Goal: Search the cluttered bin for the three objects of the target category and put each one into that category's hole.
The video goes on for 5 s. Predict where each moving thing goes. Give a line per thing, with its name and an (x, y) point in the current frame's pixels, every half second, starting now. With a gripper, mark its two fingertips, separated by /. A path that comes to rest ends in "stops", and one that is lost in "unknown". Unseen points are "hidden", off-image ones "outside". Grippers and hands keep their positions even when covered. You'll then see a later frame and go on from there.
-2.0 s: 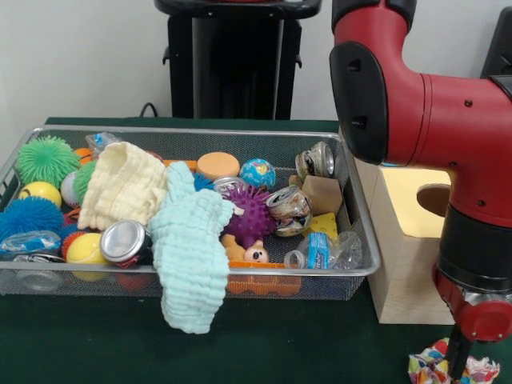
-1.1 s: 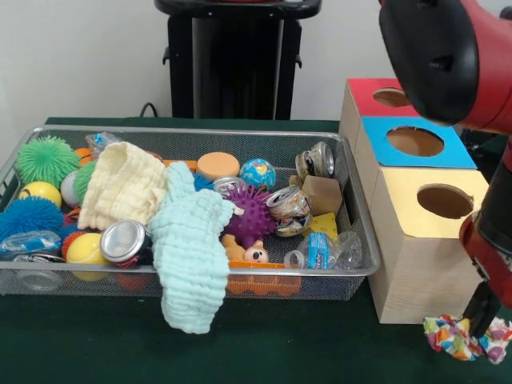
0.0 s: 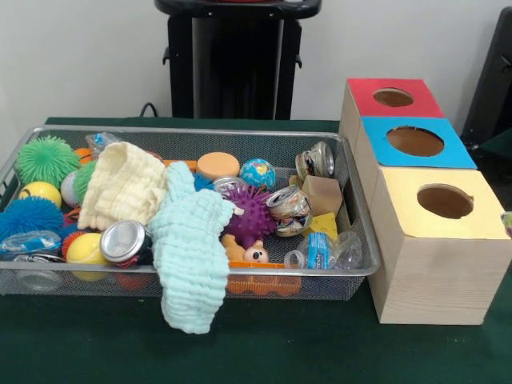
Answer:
crumpled colorful paper: (510, 226) (494, 187) (429, 181) (406, 202) (406, 225) (428, 220) (453, 203) (460, 182) (447, 162) (438, 166) (440, 192)
gripper: outside (498, 168)/(498, 168) (420, 158)/(420, 158) (398, 183)/(398, 183) (396, 211)/(396, 211) (420, 207)/(420, 207) (452, 183)/(452, 183) (460, 158)/(460, 158) (443, 142)/(443, 142) (433, 152)/(433, 152) (432, 181)/(432, 181)

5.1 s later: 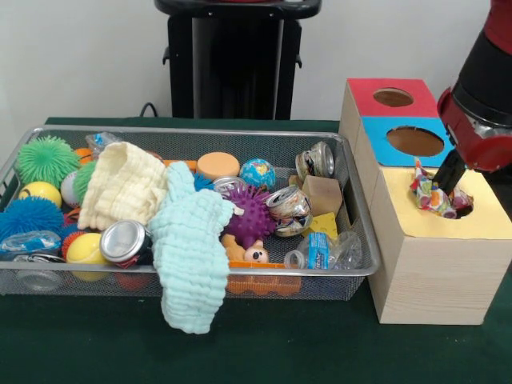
crumpled colorful paper: (441, 197) (442, 202) (440, 210) hidden hidden hidden hidden hidden hidden hidden hidden
gripper: (433, 188)/(433, 188) (439, 210)/(439, 210) (440, 228)/(440, 228) (436, 246)/(436, 246) (435, 246)/(435, 245) (435, 245)/(435, 244) (435, 245)/(435, 244) (433, 243)/(431, 239) (430, 244)/(426, 237) stops

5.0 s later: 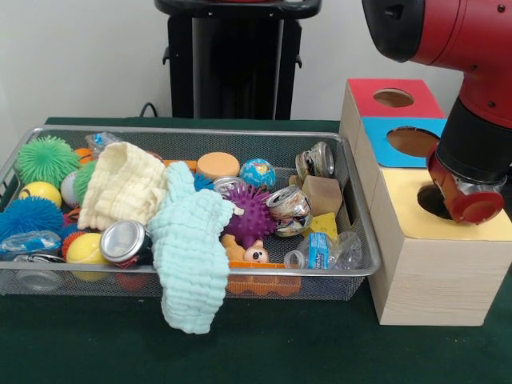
gripper: (430, 244)/(425, 234) (430, 244)/(424, 230) (434, 235)/(426, 218) (439, 224)/(430, 205) (439, 225)/(430, 205) (438, 227)/(428, 207) (437, 227)/(428, 207) (437, 226)/(428, 206) (440, 220)/(431, 200) stops

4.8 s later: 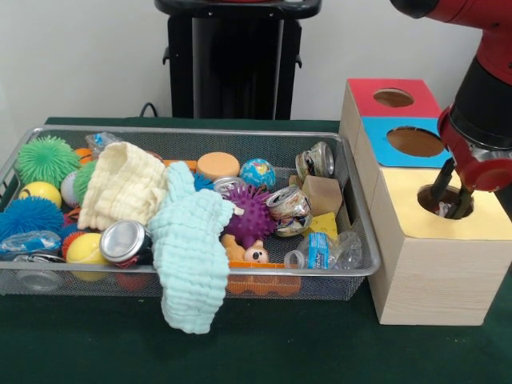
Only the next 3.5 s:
gripper: (441, 216)/(431, 196) (453, 200)/(453, 200) (488, 183)/(488, 183) (497, 142)/(497, 142) (401, 116)/(401, 116) (240, 90)/(240, 90) (134, 66)/(134, 66) (140, 105)/(140, 105)

